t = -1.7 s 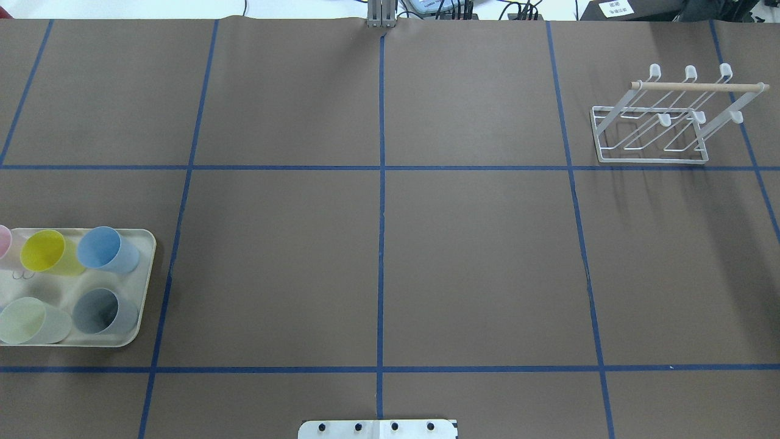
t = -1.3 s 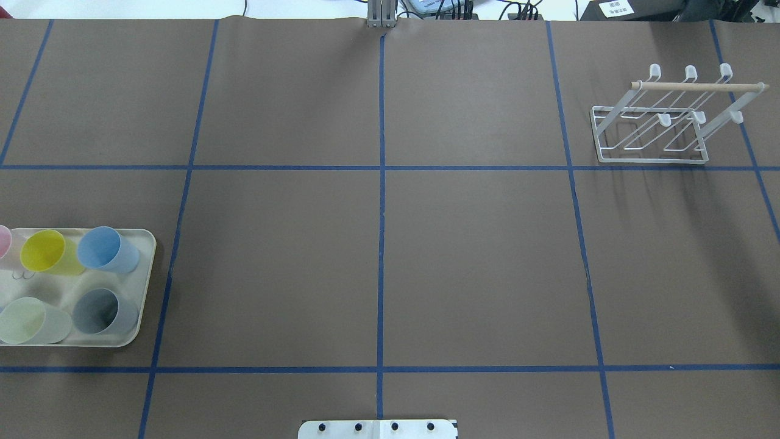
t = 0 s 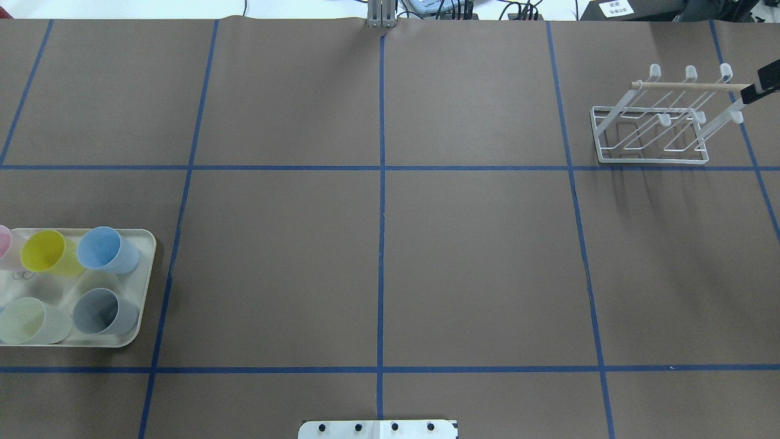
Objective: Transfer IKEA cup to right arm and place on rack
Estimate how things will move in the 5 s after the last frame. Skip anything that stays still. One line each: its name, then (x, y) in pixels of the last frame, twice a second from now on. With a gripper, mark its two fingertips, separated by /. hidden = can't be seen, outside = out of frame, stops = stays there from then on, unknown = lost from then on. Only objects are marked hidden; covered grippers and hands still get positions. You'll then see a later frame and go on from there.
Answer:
light blue plastic cup: hidden hidden hidden hidden hidden hidden hidden hidden (29, 57) (132, 55) (213, 44)
robot's left gripper: outside outside outside outside outside outside outside outside outside (120, 77)/(120, 76) (216, 72)/(216, 70)
robot's right gripper: (742, 100)/outside (686, 101)/(735, 102) (663, 110)/(711, 111) (649, 114)/(697, 114) (641, 112)/(687, 112) (633, 107)/(680, 107) (627, 96)/(675, 94) (578, 80)/(626, 83) (531, 65)/(571, 81) (495, 50)/(529, 77) (454, 25)/(477, 69)

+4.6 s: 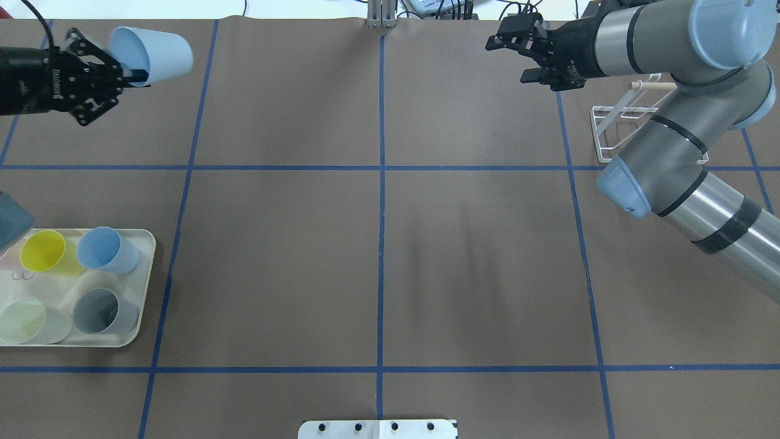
light blue plastic cup: (150, 55) (225, 44) (288, 43) (307, 34) (329, 44) (345, 47) (356, 51) (366, 58) (374, 57) (374, 60) (386, 48)
robot's left gripper: (142, 78)/(142, 77) (228, 71)/(228, 70) (295, 72)/(295, 71) (316, 66)/(315, 64) (340, 77)/(339, 75) (353, 77)/(352, 76) (365, 82)/(364, 80) (374, 87)/(374, 85) (382, 86)/(381, 84) (383, 86)/(382, 83) (382, 106)/(365, 57)
robot's right gripper: (489, 47)/(521, 77) (447, 18)/(468, 66) (409, 3)/(422, 62) outside/(407, 60) (385, 1)/(397, 63) (376, 12)/(388, 73) (373, 17)/(386, 77) (372, 18)/(385, 78) (371, 17)/(384, 77) (371, 18)/(384, 76) (371, 22)/(381, 67)

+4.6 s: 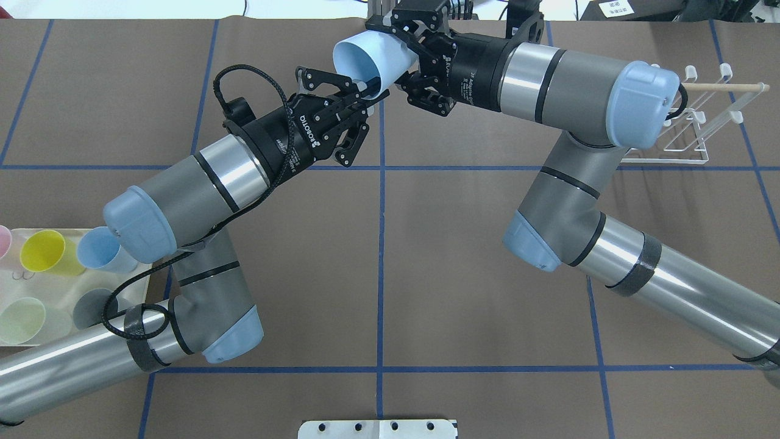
light blue plastic cup: (374, 61) (389, 45) (417, 26) (478, 3) (578, 9) (684, 20) (723, 50) (750, 84) (777, 117) (773, 114) (767, 110)
robot's left gripper: (384, 89)/(381, 80) (380, 108)/(361, 55) (370, 115)/(348, 54) (353, 115)/(340, 59) (325, 119)/(333, 75) (244, 112)/(274, 78) (124, 94)/(166, 71) (89, 99)/(134, 79) (84, 102)/(129, 83) stops
robot's right gripper: (371, 21)/(382, 74) (373, 20)/(382, 65) outside/(417, 33) outside outside outside (759, 31)/outside outside (778, 92)/outside (763, 104)/outside (748, 100)/outside

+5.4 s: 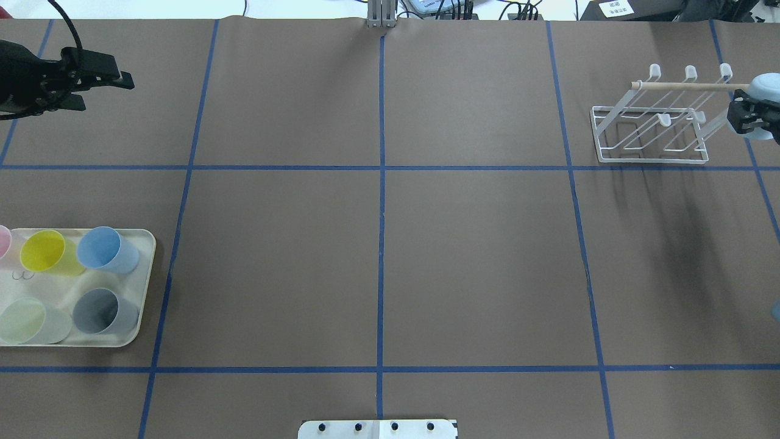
light blue plastic cup: (763, 106) (763, 104) (765, 106) (767, 101) (764, 100) (760, 99) (756, 97) (749, 97) (738, 106) (723, 124) (720, 127)
robot's left gripper: (84, 102)/(129, 83) (84, 102)/(129, 82) (84, 101)/(129, 82) (84, 101)/(129, 82) (82, 105)/(127, 86) (82, 106)/(127, 86) (82, 106)/(127, 87) (82, 106)/(127, 87) (82, 106)/(127, 87) (80, 107)/(125, 88) (58, 123)/(105, 108)
robot's right gripper: (738, 94)/outside (739, 92)/outside (742, 95)/outside (744, 87)/outside (739, 87)/outside (735, 87)/(779, 80) (732, 87)/(776, 79) (727, 87)/(770, 79) (719, 85)/(773, 76) (720, 83)/(778, 73) (722, 80)/(776, 77)

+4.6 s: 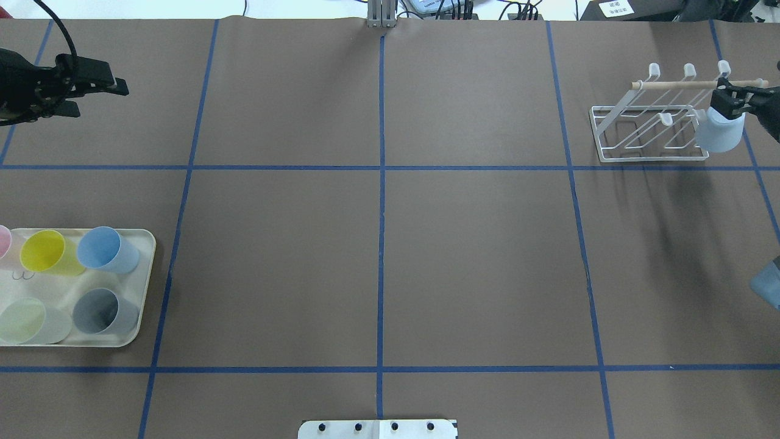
robot's left gripper: (78, 109)/(124, 89) (48, 128)/(96, 115) outside/(16, 182) outside outside outside outside outside outside outside outside
robot's right gripper: (721, 82)/(779, 73) (719, 78)/(771, 79) (690, 72)/(724, 90) (637, 83)/(660, 110) (582, 95)/(603, 125) (556, 104)/(578, 132) stops

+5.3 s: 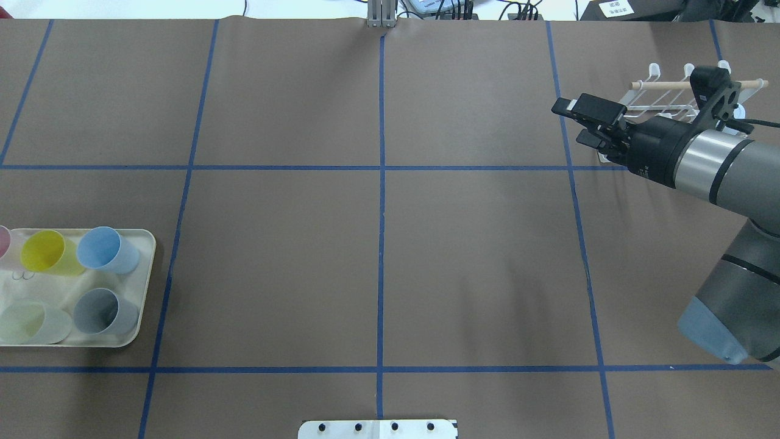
pink plastic cup: (5, 248) hidden hidden hidden hidden hidden (257, 10) (265, 9) (273, 20) (295, 42) (313, 65)
robot's left gripper: outside outside outside outside outside (135, 49)/(135, 47) (254, 36)/(254, 34) (268, 34)/(268, 32) (281, 44)/(281, 42) (304, 70)/(303, 68) (327, 96)/(326, 94)
robot's right gripper: (555, 106)/(577, 134) (555, 106)/(577, 134) (555, 106)/(578, 134) (549, 104)/(571, 133) (529, 95)/(547, 129) (511, 91)/(527, 129) (468, 82)/(477, 127) (394, 68)/(404, 121) (361, 50)/(369, 108) (358, 41)/(365, 100) (362, 40)/(368, 98)

